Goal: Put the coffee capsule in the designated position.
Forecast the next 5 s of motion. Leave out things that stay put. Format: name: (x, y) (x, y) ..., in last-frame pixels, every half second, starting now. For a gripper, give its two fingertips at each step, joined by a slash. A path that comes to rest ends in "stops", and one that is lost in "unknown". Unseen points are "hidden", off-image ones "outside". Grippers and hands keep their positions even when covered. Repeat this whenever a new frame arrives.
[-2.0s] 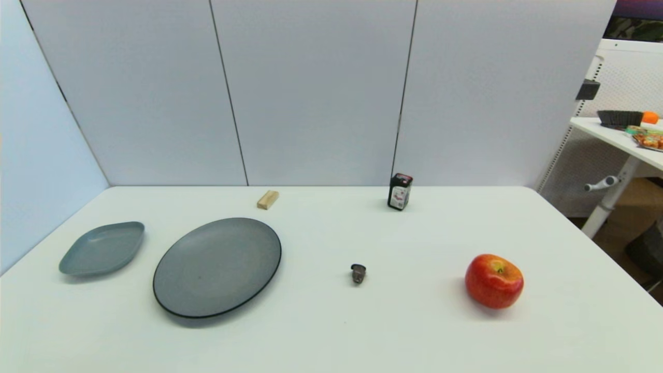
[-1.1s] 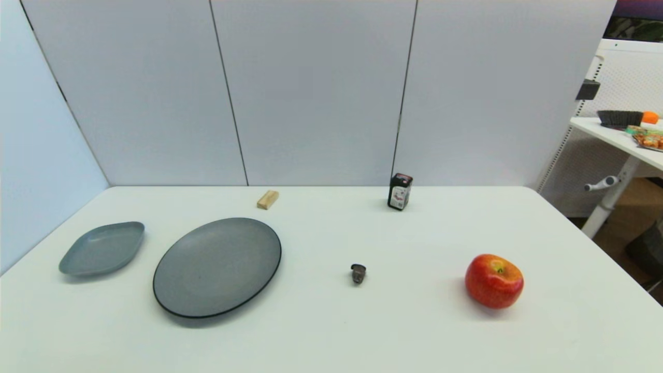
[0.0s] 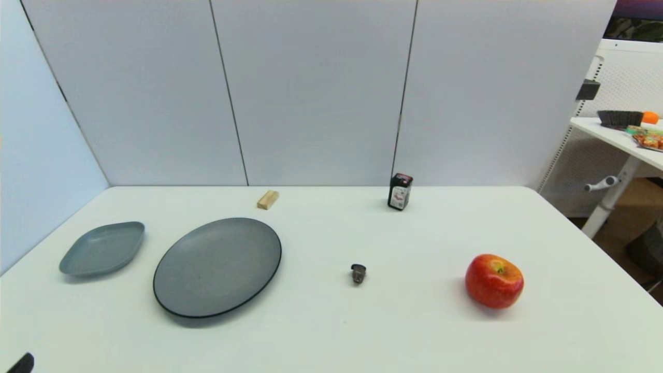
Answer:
robot's left gripper: outside/(31, 349) outside/(44, 186) (110, 107)/(177, 126) (243, 123)/(299, 146) (294, 188)/(347, 207) (303, 229)/(361, 244) (317, 250)/(374, 262) (318, 262)/(372, 277) (322, 263)/(375, 277) stops

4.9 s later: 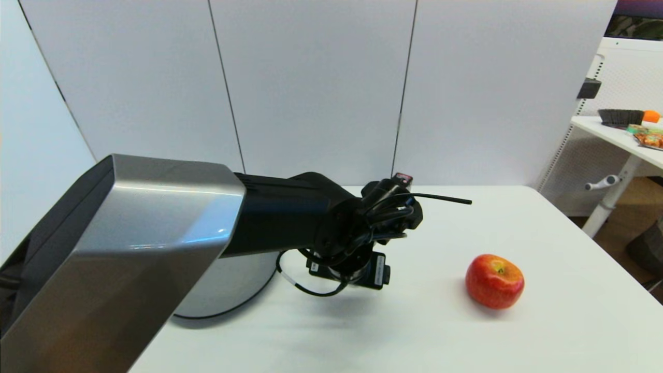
dark coffee capsule: hidden hidden hidden hidden hidden hidden hidden hidden (95, 322) (119, 351) (159, 340)
robot's left gripper: (326, 263)/(376, 276) (326, 265)/(376, 278) (332, 267)/(369, 277) (350, 268)/(356, 270) (348, 261)/(354, 263) (300, 201)/(307, 202) (154, 159)/(163, 161) (86, 249)/(96, 251) (97, 336)/(106, 338) (126, 350)/(134, 353) (169, 335)/(176, 337)

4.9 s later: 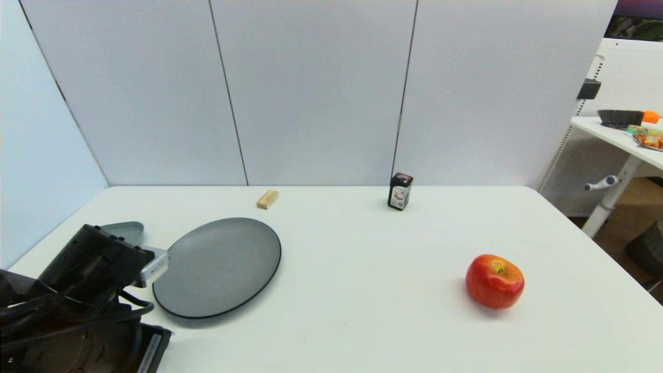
robot's left gripper: (166, 334)/(173, 337) (173, 341)/(180, 343) (163, 325)/(200, 339) (156, 210)/(212, 221) outside/(74, 112) outside/(10, 211) outside/(55, 339) outside outside outside outside

